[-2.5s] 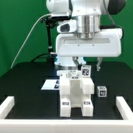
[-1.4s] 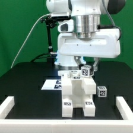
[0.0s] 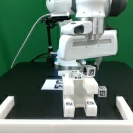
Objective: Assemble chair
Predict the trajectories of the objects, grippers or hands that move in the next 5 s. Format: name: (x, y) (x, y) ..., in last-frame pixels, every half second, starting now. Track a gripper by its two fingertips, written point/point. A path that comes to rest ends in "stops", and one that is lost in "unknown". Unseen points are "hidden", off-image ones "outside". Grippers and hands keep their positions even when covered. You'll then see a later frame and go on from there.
white toy chair: (78, 92) (79, 92) (75, 92) (74, 92) stops
white tagged cube nut: (90, 71) (90, 71) (87, 72) (86, 73) (86, 73) (86, 73) (86, 73) (86, 73) (86, 73) stops
gripper: (85, 72)/(94, 71) (85, 71)/(94, 71) (83, 72)/(92, 72) (80, 72)/(94, 73) (77, 71)/(98, 71) (79, 73)/(97, 71) (78, 73)/(93, 71) (82, 73)/(91, 72) (81, 72)/(90, 73) (81, 72)/(91, 73) (77, 72)/(97, 71)

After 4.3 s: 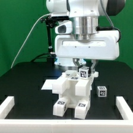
white tagged cube nut: (85, 73) (85, 73) (85, 73) (85, 73) (85, 73) (84, 74) (84, 74) (84, 74) (84, 74) (84, 75) (83, 75)
gripper: (81, 72)/(90, 73) (76, 72)/(96, 72) (76, 73)/(95, 71) (75, 74)/(93, 71) (80, 73)/(89, 72) (80, 73)/(89, 73) (78, 72)/(91, 74) (74, 73)/(94, 72) (74, 75)/(91, 72) (79, 74)/(87, 73) (78, 74)/(88, 74)

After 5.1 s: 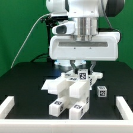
white tagged cube nut: (83, 75) (84, 75) (84, 75) (84, 75) (83, 76) (82, 76) (81, 77) (81, 77) stops
gripper: (78, 74)/(88, 74) (75, 74)/(92, 75) (72, 74)/(92, 72) (74, 75)/(89, 71) (75, 75)/(83, 72) (76, 74)/(83, 73) (75, 74)/(84, 74) (76, 74)/(85, 74) (67, 74)/(88, 73) (67, 77)/(89, 77) (72, 77)/(84, 77)

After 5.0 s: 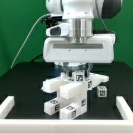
white toy chair: (71, 93) (72, 93) (74, 93) (73, 93) (73, 93) (73, 93) (74, 93) (75, 93) (76, 93) (78, 92) (79, 92)
white tagged cube nut: (80, 77) (79, 77) (78, 77) (77, 78) (77, 78) (77, 78) (78, 78) (77, 78) (76, 78) (77, 78) (78, 78)
gripper: (72, 77)/(84, 77) (76, 77)/(84, 78) (76, 77)/(81, 79) (70, 75)/(89, 78) (66, 77)/(88, 77) (68, 79)/(88, 78) (74, 78)/(83, 79) (74, 79)/(81, 80) (74, 79)/(79, 80) (76, 79)/(79, 81) (76, 78)/(80, 81)

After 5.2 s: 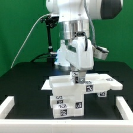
gripper: (76, 78)/(81, 82) (79, 62)/(86, 65) (79, 64)/(86, 66) (87, 57)/(97, 58) (86, 54)/(101, 53) (87, 50)/(105, 49) (87, 50)/(106, 50) (95, 61)/(113, 61) (96, 66)/(114, 66) (97, 83)/(115, 83) (96, 85)/(114, 85)

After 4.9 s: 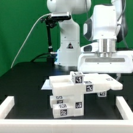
white tagged cube nut: (102, 92) (102, 92) (102, 92) (105, 92) (105, 92) (91, 72) (80, 65) (77, 64) (73, 57) (72, 64) (72, 67)
gripper: (96, 85)/(114, 85) (96, 89)/(114, 89) (97, 91)/(114, 91) (102, 91)/(109, 91) (102, 91)/(109, 91) (90, 70)/(97, 70) (73, 64)/(82, 64) (73, 64)/(82, 63) (69, 57)/(77, 56) (67, 64)/(76, 64) (68, 66)/(76, 66)

